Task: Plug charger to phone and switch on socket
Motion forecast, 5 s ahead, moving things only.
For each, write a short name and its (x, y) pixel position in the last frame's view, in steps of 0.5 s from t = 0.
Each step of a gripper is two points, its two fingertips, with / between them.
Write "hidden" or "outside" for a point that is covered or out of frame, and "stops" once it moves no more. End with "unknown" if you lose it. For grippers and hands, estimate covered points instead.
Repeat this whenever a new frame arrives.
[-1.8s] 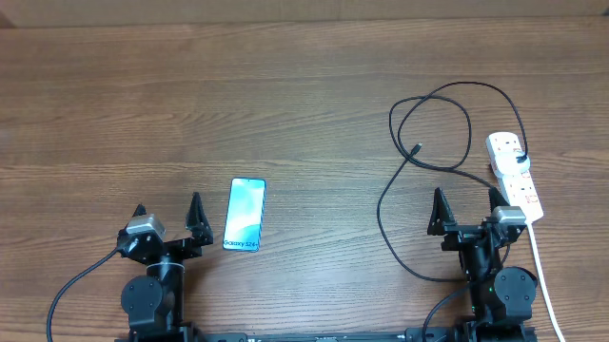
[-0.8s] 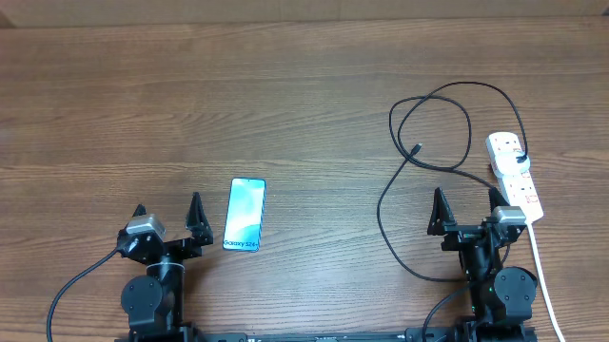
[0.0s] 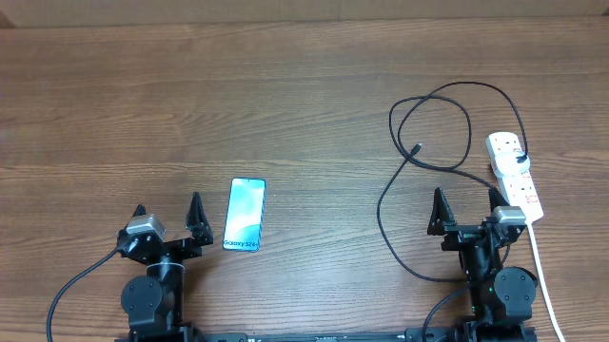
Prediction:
robot's left gripper: (145, 206)/(193, 197) (145, 206)/(193, 197) (145, 206)/(193, 197) (145, 206)/(193, 197) (145, 206)/(193, 197) (162, 202)/(210, 200) (167, 180)/(216, 181) (180, 149)/(229, 149) (198, 149)/(243, 147) (198, 160)/(245, 156) (209, 163)/(255, 158)

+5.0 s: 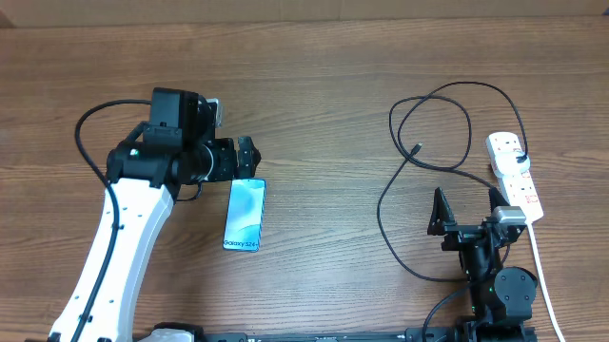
robot's left gripper: (209, 163)/(255, 158) (215, 166)/(260, 161) (214, 190)/(259, 186) (218, 198)/(264, 197) (223, 207)/(268, 208) (224, 205)/(269, 205) (224, 212)/(268, 213) (225, 208)/(268, 209) (224, 215)/(267, 216) (230, 216)/(266, 217) (233, 216)/(264, 216)

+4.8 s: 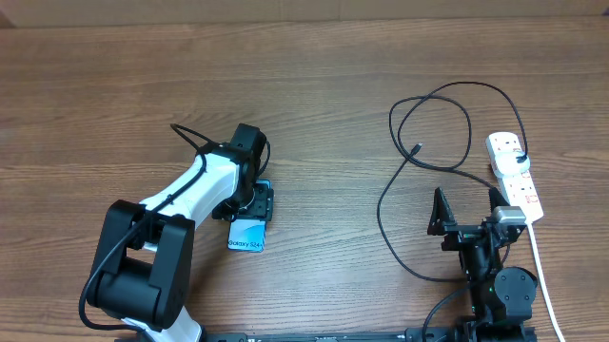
Galaxy phone with blue screen: (249, 216) (249, 217) (249, 217) (250, 216) (251, 214) (253, 206) (258, 196) (271, 195) (285, 200) (298, 198) (305, 195)
robot's left gripper: (233, 216)/(265, 217) (235, 220)/(264, 216) (236, 221)/(263, 216) (236, 220)/(265, 216) (236, 220)/(265, 216) (238, 213)/(266, 208) (243, 201)/(273, 195) (259, 200)/(289, 192) (277, 211)/(304, 200) (292, 209)/(316, 194) (296, 203)/(317, 185)

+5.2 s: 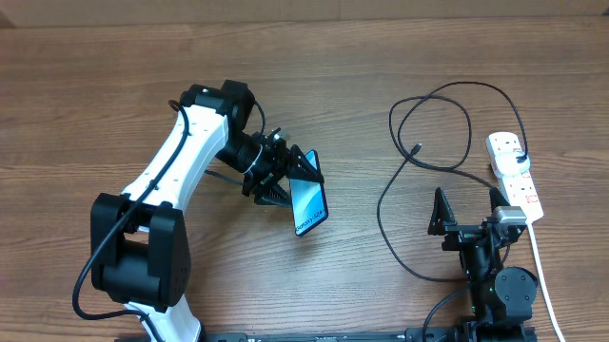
Galaxy phone with blue screen: (307, 193) (307, 192) (310, 191) (309, 188) (303, 182) (291, 169) (290, 163) (293, 164) (296, 165) stops
robot's left gripper: (297, 201)/(318, 183) (296, 200)/(317, 183) (299, 199)/(319, 182) (302, 198)/(321, 180) (292, 187)/(313, 173) (278, 172)/(301, 160) (278, 170)/(300, 155) (282, 170)/(303, 155) (285, 170)/(306, 155) stops
robot's right gripper: (441, 190)/(491, 190) (441, 190)/(491, 190) (441, 190)/(491, 190) (441, 190)/(491, 190) (441, 190)/(491, 190) (441, 190)/(491, 190) (428, 193)/(462, 191) (401, 215)/(413, 209) (389, 219)/(399, 226) (352, 232)/(366, 244) (327, 224)/(348, 235)

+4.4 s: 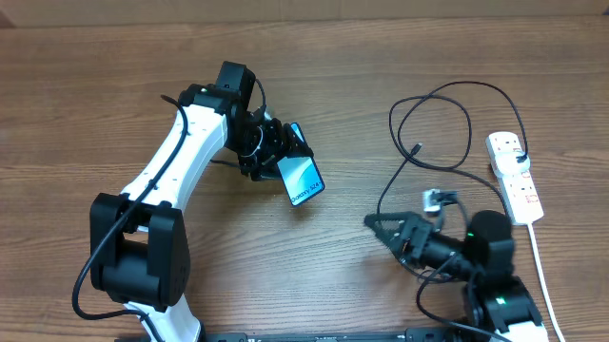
Galaxy phone with blue screen: (297, 165) (299, 165) (300, 165) (306, 166) (313, 166) (320, 167) (322, 168) (320, 166) (319, 163) (311, 167) (301, 176)
robot's left gripper: (285, 172)/(307, 156) (287, 173)/(308, 157) (290, 174)/(310, 156) (291, 171)/(310, 152) (300, 169)/(319, 149) (309, 173)/(329, 154) (310, 175)/(330, 156) (310, 174)/(330, 156) (305, 177)/(335, 150) (269, 157)/(301, 128) (190, 113)/(225, 88)
robot's right gripper: (367, 220)/(377, 231) (327, 237)/(348, 250) (322, 190)/(345, 191) (319, 178)/(338, 178) (313, 168)/(330, 169) (314, 172)/(325, 173) (318, 177)/(323, 177) (319, 173)/(322, 173) (319, 170)/(320, 170) (311, 181)/(311, 181) (301, 191)/(301, 191)

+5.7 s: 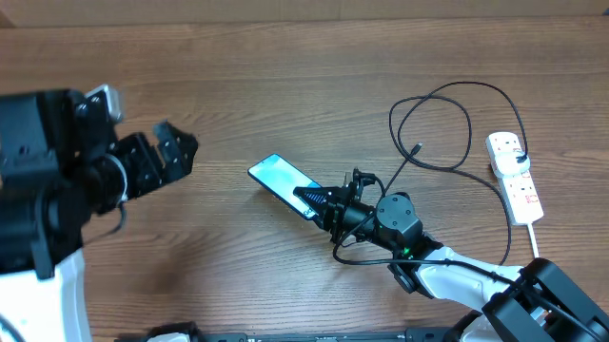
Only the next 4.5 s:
Galaxy phone with blue screen: (287, 187) (286, 190) (286, 190) (287, 188) (287, 186) (285, 186) (282, 185) (276, 183) (270, 192) (278, 195)
robot's left gripper: (139, 170)/(191, 146) (138, 249)/(183, 210) (209, 206)/(226, 166) (259, 195)/(267, 164) (276, 185)/(281, 171) (276, 181)/(279, 174) (276, 177)/(276, 177) (267, 175)/(267, 175) (256, 184)/(257, 184) (266, 182)/(266, 182)
robot's right gripper: (296, 193)/(296, 193) (296, 195)/(296, 195) (296, 195)/(296, 195) (297, 194)/(297, 194) (295, 192)/(295, 192) (294, 193)/(294, 193) (293, 192)/(293, 192) (299, 186)/(299, 226) (316, 180)/(337, 200) (365, 132)/(400, 151)

